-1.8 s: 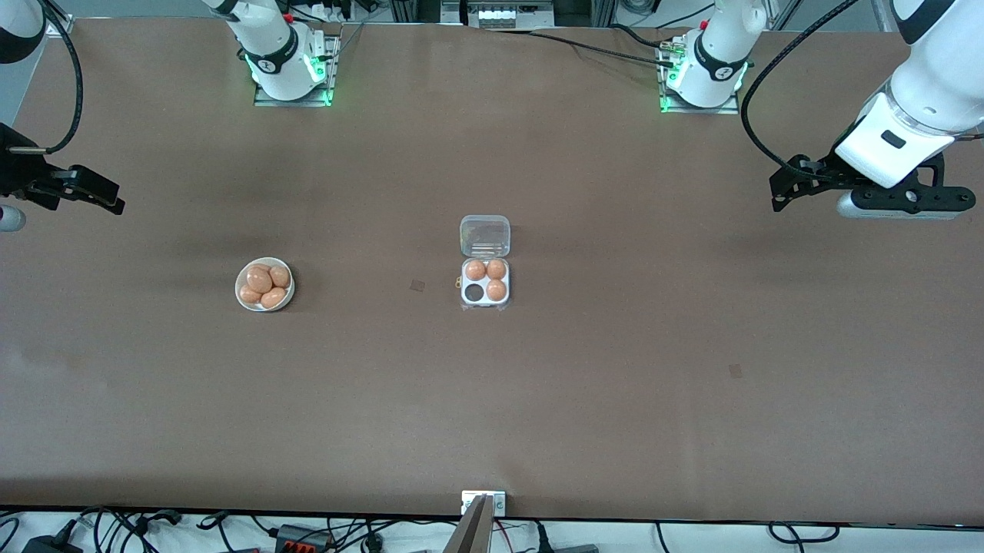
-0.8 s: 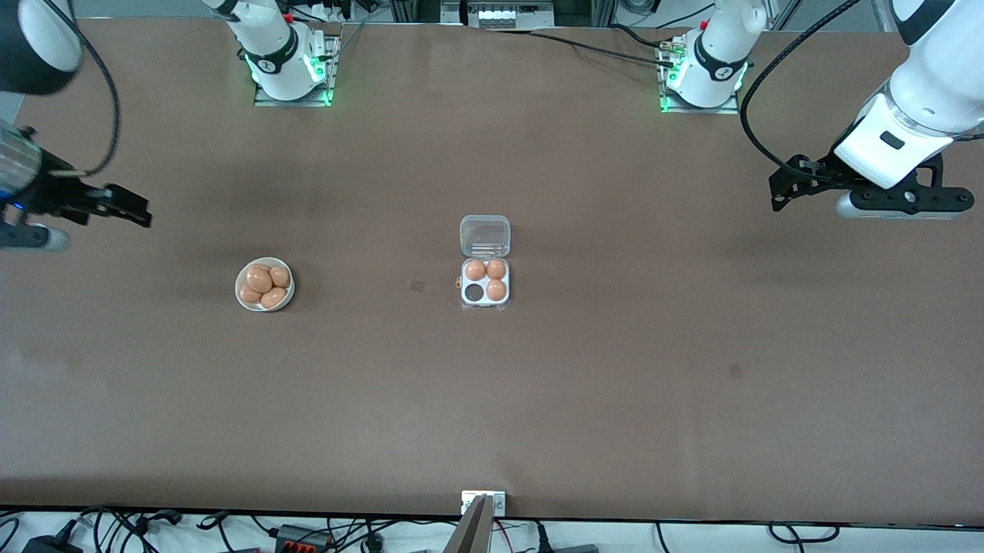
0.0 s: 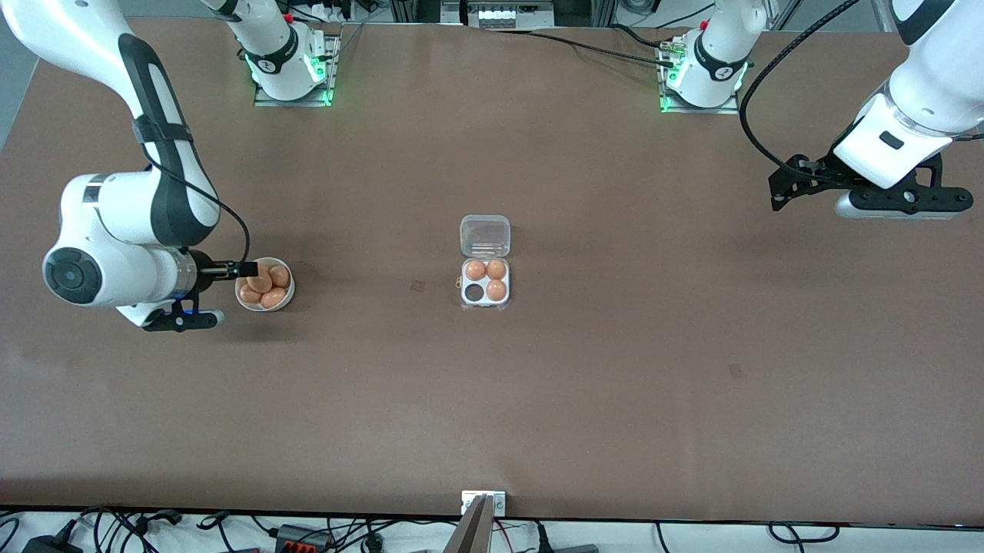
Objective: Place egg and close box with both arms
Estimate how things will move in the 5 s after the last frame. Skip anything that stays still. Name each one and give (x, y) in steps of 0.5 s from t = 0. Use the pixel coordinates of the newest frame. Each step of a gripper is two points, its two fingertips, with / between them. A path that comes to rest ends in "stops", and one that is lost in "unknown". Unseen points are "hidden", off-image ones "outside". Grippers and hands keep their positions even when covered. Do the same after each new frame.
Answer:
brown egg: (260, 283) (260, 283) (260, 283) (260, 283) (260, 283) (260, 283) (270, 285) (349, 289) (417, 291) (443, 289) (470, 287)
robot's right gripper: (207, 272)/(251, 270) (227, 279)/(268, 276) (233, 274)/(273, 270) (238, 272)/(273, 269) (242, 272)/(272, 269) (249, 272)/(267, 270) (257, 274)/(275, 271) (333, 281)/(353, 276) (411, 282)/(430, 276) (447, 273)/(466, 268) (455, 274)/(473, 270)

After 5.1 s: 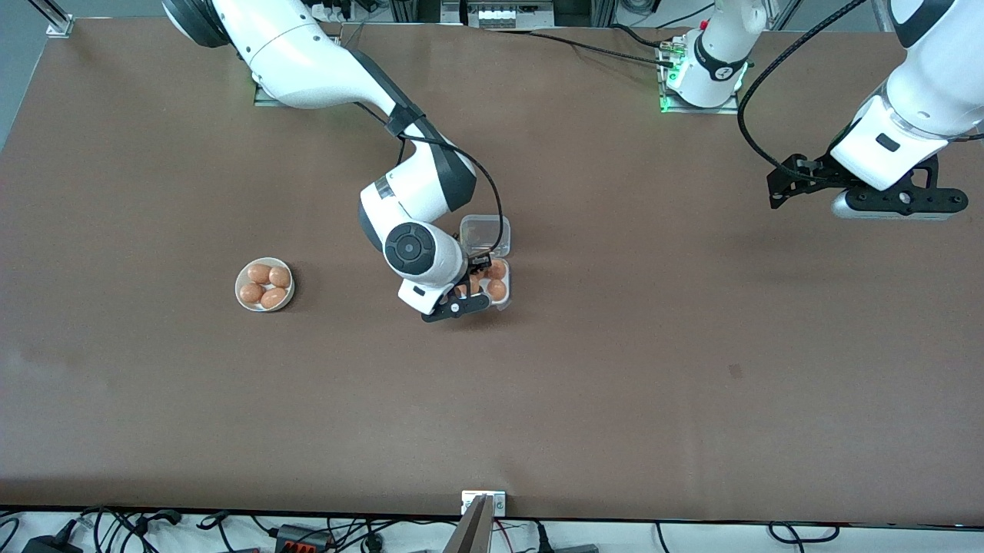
robot's left gripper: (774, 203)/(835, 205) (774, 203)/(835, 204) (772, 199)/(833, 201) (751, 186)/(811, 190) (740, 170)/(777, 175) (654, 159)/(656, 159) (553, 148)/(554, 148) (502, 161)/(502, 161) (486, 209)/(487, 210) (484, 250)/(485, 251) (483, 250)/(484, 250)
robot's right gripper: (455, 275)/(473, 270) (459, 275)/(477, 270) (448, 278)/(488, 268) (401, 295)/(446, 288) (266, 317)/(317, 321) (178, 311)/(231, 316) (71, 292)/(125, 300) (49, 261)/(107, 266) (66, 224)/(122, 229) (61, 219)/(119, 224) (65, 217)/(123, 221)

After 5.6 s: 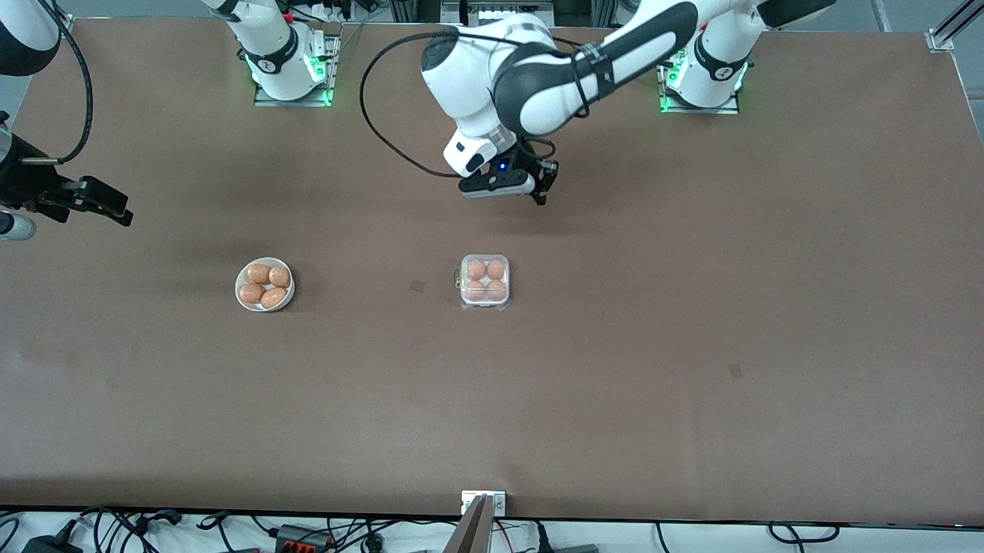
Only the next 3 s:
robot's left gripper: (543, 201)/(543, 201) (581, 201)/(585, 202) (597, 211)/(617, 219) (635, 223)/(687, 243) (723, 229)/(777, 244) (771, 228)/(830, 234) (799, 205)/(861, 208)

